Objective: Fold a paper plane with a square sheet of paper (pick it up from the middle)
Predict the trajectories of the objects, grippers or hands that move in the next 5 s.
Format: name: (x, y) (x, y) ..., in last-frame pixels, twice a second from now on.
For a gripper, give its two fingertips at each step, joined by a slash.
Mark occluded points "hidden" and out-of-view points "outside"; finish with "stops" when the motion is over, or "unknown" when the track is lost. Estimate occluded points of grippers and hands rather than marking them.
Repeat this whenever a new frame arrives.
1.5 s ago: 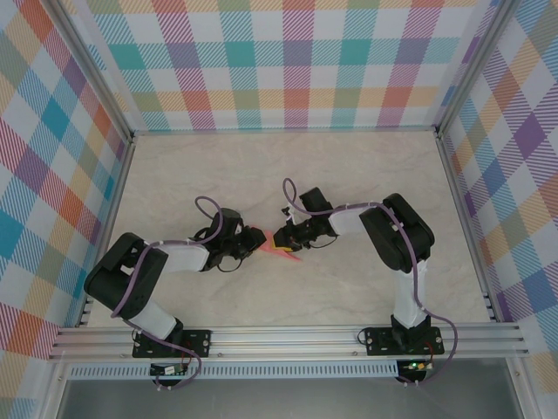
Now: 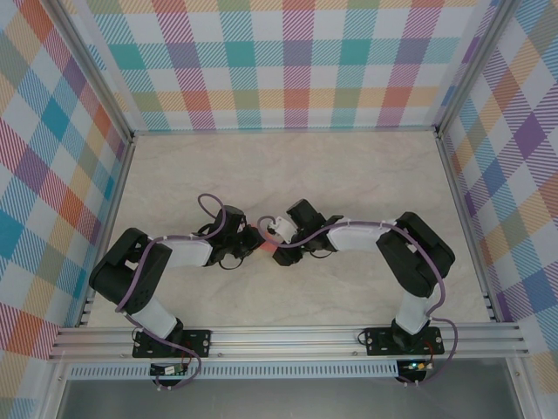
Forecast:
robot's left gripper: (261, 242)/(265, 240) (261, 242)/(265, 240) (261, 242)/(264, 240) (258, 241)/(261, 238) (260, 246)/(263, 244) (265, 251)/(269, 249) (266, 252)/(268, 250) stops

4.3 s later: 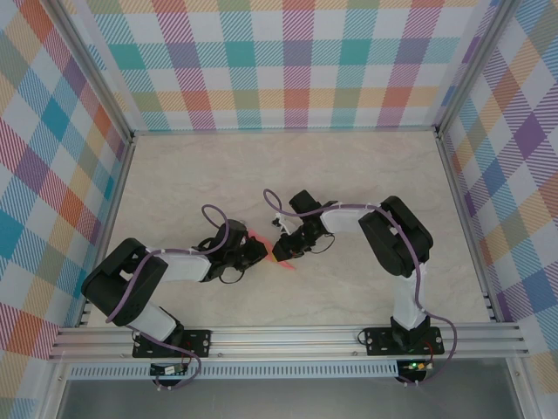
robot's right gripper: (274, 260)/(277, 260) (277, 262)/(278, 261) (278, 262)/(279, 261) (278, 262)/(279, 262) (276, 261)/(279, 261) (282, 261)/(285, 261) (286, 264)/(288, 263) (280, 256)/(282, 255) (273, 261)/(273, 261) (278, 262)/(278, 262) (285, 262)/(285, 262)

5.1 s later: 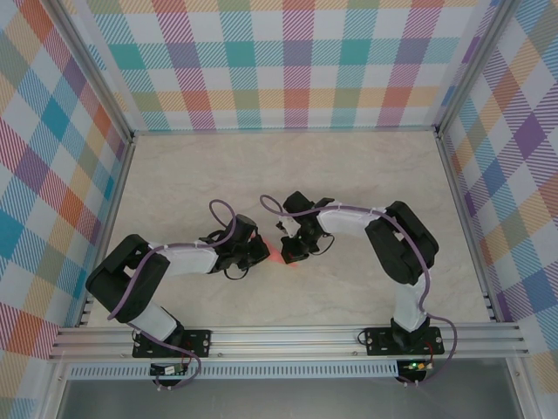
robot's left gripper: (265, 254)/(265, 253) (264, 254)/(265, 253) (264, 253)/(264, 252) (264, 253)/(264, 252) (263, 252)/(264, 252) (262, 250)/(263, 250) (262, 248)/(263, 248) (267, 250)/(268, 249) (269, 253)/(270, 252) (265, 251)/(266, 250) (246, 244)/(247, 244)
robot's right gripper: (288, 262)/(288, 262) (295, 264)/(295, 264) (295, 260)/(295, 260) (288, 264)/(288, 264) (298, 270)/(298, 270) (277, 255)/(277, 255) (278, 259)/(278, 259) stops

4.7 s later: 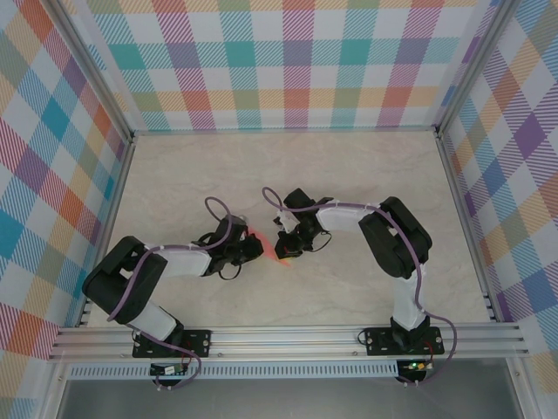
robot's left gripper: (259, 248)/(260, 247) (239, 242)/(240, 241) (243, 233)/(244, 233) (272, 246)/(273, 246) (268, 247)/(269, 247) (256, 243)/(256, 243) (231, 238)/(232, 237) (222, 233)/(223, 232) (261, 240)/(262, 240) (264, 244)/(265, 244) (226, 240)/(228, 239)

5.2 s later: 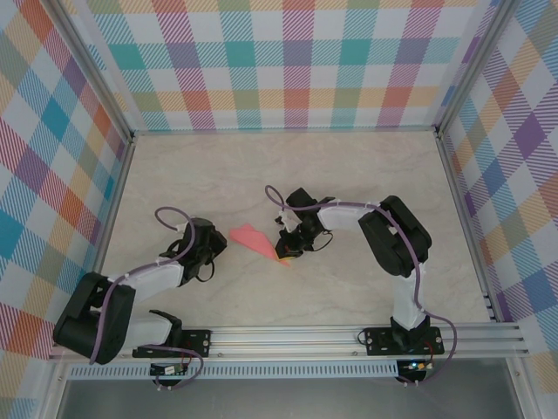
pink folded paper: (257, 243) (258, 243) (258, 243) (259, 243) (268, 240) (284, 236) (299, 232) (301, 238) (296, 242) stops
robot's left gripper: (217, 241)/(220, 238) (214, 230)/(232, 219) (241, 239)/(262, 230) (248, 246)/(264, 238) (250, 248)/(256, 244) (263, 225)/(263, 225) (294, 216)/(294, 216) (289, 234)/(289, 234) (280, 241)/(280, 241) stops
robot's right gripper: (279, 260)/(279, 260) (279, 236)/(298, 236) (303, 230)/(330, 232) (306, 229)/(331, 231) (306, 230)/(331, 232) (315, 219)/(337, 224) (316, 210)/(340, 219) (308, 227)/(325, 233) (295, 243)/(314, 244) (292, 249)/(312, 249) (289, 253)/(304, 252)

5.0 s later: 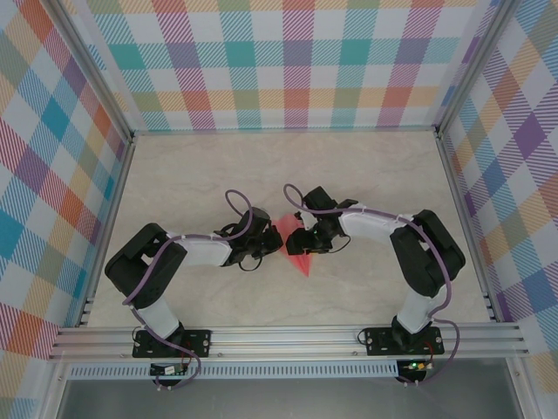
pink folded paper: (295, 241) (295, 241) (298, 240) (299, 239) (294, 216) (300, 201) stops
robot's left gripper: (279, 241)/(279, 241) (276, 242)/(280, 241) (247, 239)/(268, 228) (231, 242)/(258, 230) (224, 245)/(252, 232) (220, 247)/(248, 234) (211, 235)/(240, 222) (152, 211)/(182, 195) (155, 223)/(186, 215) (169, 212)/(199, 207) (175, 212)/(204, 209)
robot's right gripper: (289, 253)/(304, 252) (292, 253)/(303, 251) (301, 249)/(305, 248) (301, 243)/(305, 243) (298, 220)/(300, 220) (300, 205)/(304, 204) (297, 200)/(311, 200) (354, 166)/(386, 174) (384, 200)/(415, 207) (373, 200)/(403, 203) (371, 199)/(400, 201)

